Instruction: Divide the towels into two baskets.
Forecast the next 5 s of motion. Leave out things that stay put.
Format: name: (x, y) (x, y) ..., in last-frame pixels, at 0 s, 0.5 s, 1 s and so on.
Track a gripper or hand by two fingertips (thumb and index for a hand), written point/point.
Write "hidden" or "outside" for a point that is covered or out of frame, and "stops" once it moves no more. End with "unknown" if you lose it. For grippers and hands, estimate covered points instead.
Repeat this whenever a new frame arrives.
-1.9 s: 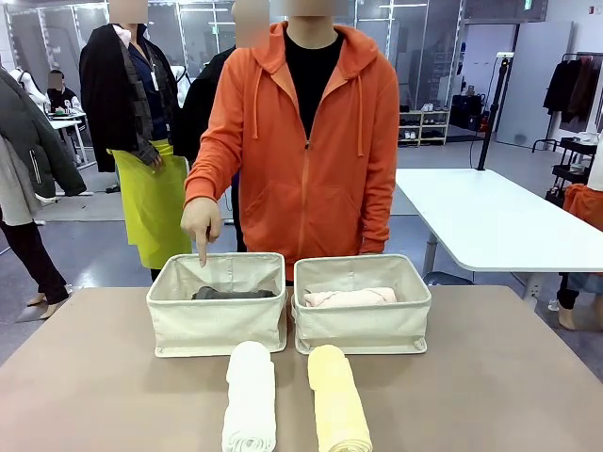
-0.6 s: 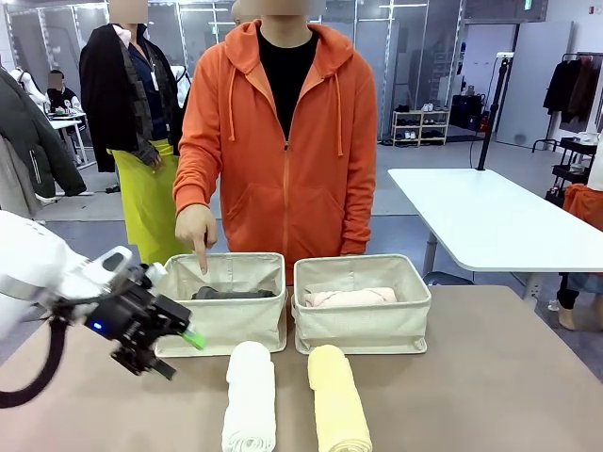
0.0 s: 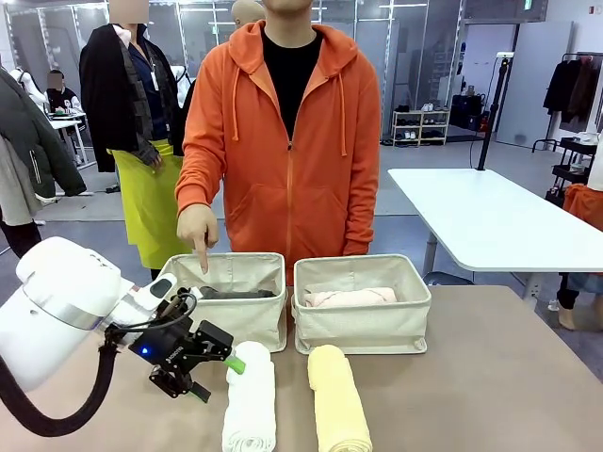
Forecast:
white rolled towel: (251, 399) (249, 400) (247, 400) (250, 397) (254, 393) (251, 374) (237, 331) (178, 312) (183, 316) (192, 272) (214, 244)
robot's left gripper: (243, 372)/(211, 399) (264, 373)/(231, 399) (268, 388)/(234, 411) (269, 402)/(240, 417) (268, 402)/(249, 411) (271, 375)/(257, 382) (247, 333)/(235, 336) (182, 319)/(175, 318) (186, 330)/(179, 326) (184, 283)/(185, 270) (199, 247)/(205, 235)

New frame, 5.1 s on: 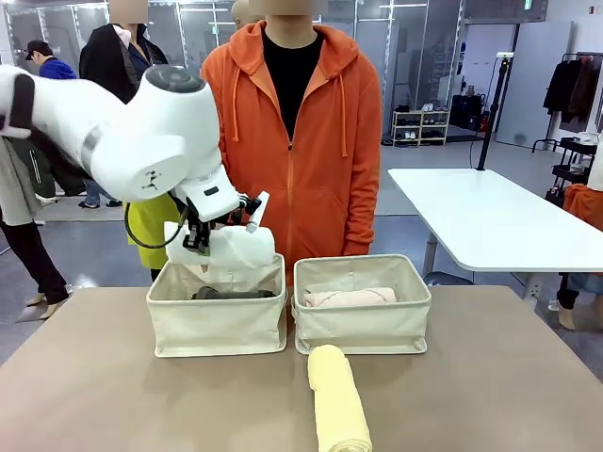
white rolled towel: (220, 245) (223, 268) hidden hidden hidden hidden hidden hidden hidden hidden hidden
human hand on the left: (212, 248)/(204, 272) outside outside outside outside outside outside outside outside outside (210, 234)/(206, 248)
robot's left gripper: (205, 251)/(210, 239) (211, 279)/(216, 260) (211, 288)/(217, 262) (213, 285)/(220, 253) (213, 287)/(221, 256) (214, 287)/(221, 256) (194, 278)/(198, 254) (59, 254)/(79, 262) outside outside outside

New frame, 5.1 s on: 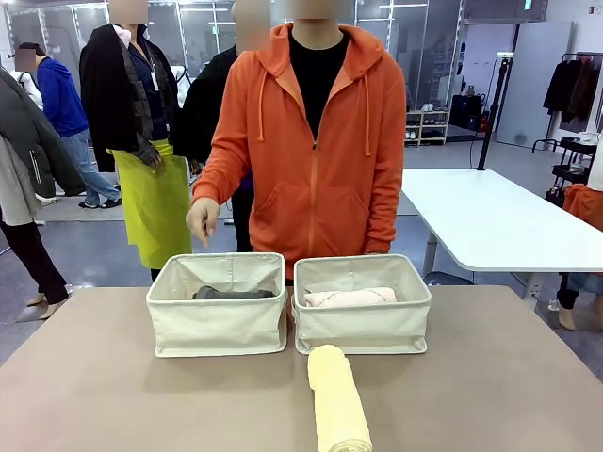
yellow rolled towel: (338, 402) (338, 402) (338, 402) (338, 402) (338, 402) (338, 402) (336, 402) (331, 404) (328, 404) (327, 401) (330, 392)
human hand on the left: (210, 234)/(206, 248) (209, 240)/(195, 262) (210, 243)/(197, 266) (208, 245)/(199, 270) (206, 246)/(198, 273) (208, 248)/(200, 275) stops
robot's right gripper: outside outside (592, 328)/(601, 310) (467, 349)/(465, 341) (403, 358)/(382, 352) (387, 381)/(357, 373) (366, 387)/(334, 379) (342, 396)/(314, 390) (328, 397)/(316, 395) (328, 395)/(316, 393) (326, 388)/(315, 389)

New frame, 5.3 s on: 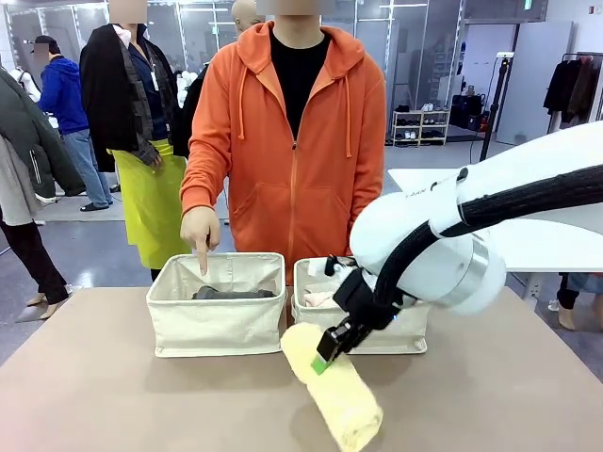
yellow rolled towel: (332, 386) (287, 314) (237, 266) (225, 271) (213, 279) (206, 288) stops
robot's right gripper: (326, 365)/(315, 370) (280, 298)/(275, 311) (226, 253)/(226, 267) (193, 254)/(196, 267) (203, 249)/(209, 281) (201, 249)/(207, 282) (202, 248)/(208, 282) (202, 248)/(208, 282) (203, 248)/(209, 282) (228, 235)/(225, 268) (269, 243)/(257, 273)

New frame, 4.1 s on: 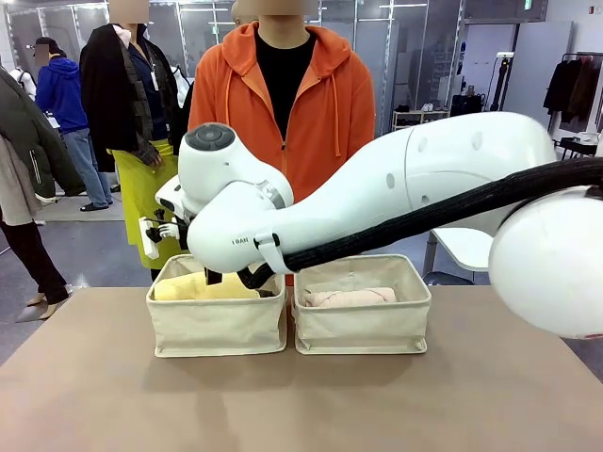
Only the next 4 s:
robot's right gripper: (203, 246)/(209, 280) (247, 238)/(240, 270) (269, 243)/(257, 273) (269, 243)/(257, 273) (292, 255)/(275, 278) (391, 262)/(369, 253) (561, 289)/(549, 254) outside outside

